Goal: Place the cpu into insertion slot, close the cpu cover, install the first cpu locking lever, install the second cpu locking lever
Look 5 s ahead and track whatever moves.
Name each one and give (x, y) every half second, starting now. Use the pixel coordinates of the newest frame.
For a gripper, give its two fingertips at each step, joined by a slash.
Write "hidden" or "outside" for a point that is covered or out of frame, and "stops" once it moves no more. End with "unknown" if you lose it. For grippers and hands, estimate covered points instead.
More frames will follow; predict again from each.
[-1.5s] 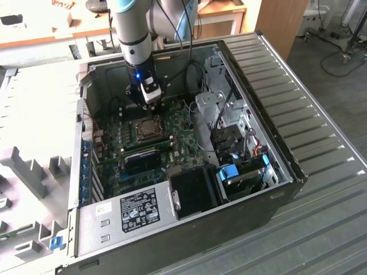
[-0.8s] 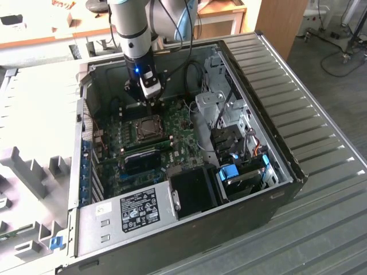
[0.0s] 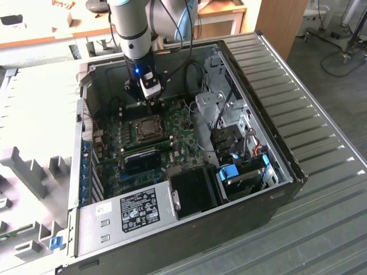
black robot gripper: (149, 116)/(151, 115) (149, 116)/(151, 115) (149, 116)/(151, 115) (150, 116)/(152, 116) (151, 117)/(153, 116) (152, 118)/(154, 118) (153, 119)/(155, 119) stops

